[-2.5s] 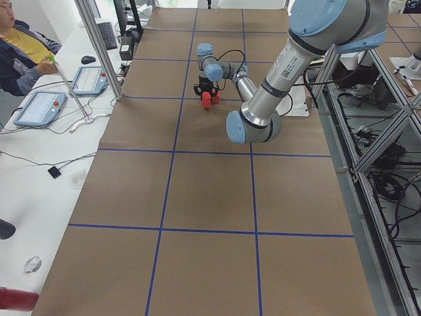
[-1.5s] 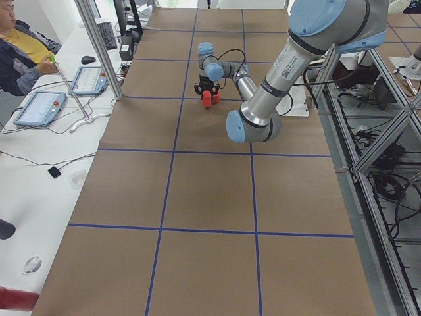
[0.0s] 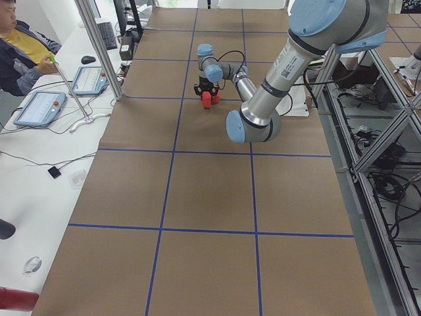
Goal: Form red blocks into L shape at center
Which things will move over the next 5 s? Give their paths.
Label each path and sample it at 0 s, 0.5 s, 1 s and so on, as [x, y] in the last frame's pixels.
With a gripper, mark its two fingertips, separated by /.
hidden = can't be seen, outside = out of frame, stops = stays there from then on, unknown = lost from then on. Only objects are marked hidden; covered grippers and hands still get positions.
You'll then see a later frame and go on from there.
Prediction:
robot's left gripper: [203, 100]/[211, 101] [203, 101]/[211, 101] [202, 100]/[211, 101] [202, 101]/[210, 101] [201, 101]/[211, 101] [199, 99]/[213, 100] [192, 96]/[207, 97] [172, 117]/[188, 115] [150, 163]/[168, 156] [152, 223]/[166, 205] [161, 242]/[171, 218]

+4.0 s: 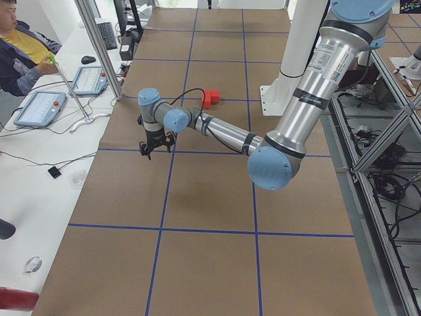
robot's left gripper: [151, 158]/[169, 152] [151, 218]/[166, 202] [161, 242]/[171, 219] [170, 236]/[178, 212] [178, 236]/[186, 213] [179, 237]/[187, 213] [179, 237]/[187, 213] [181, 238]/[189, 214] stops
robot's right gripper: [210, 9]/[209, 4] [210, 9]/[209, 4] [210, 9]/[209, 4] [210, 8]/[209, 3] [209, 4]/outside outside stops

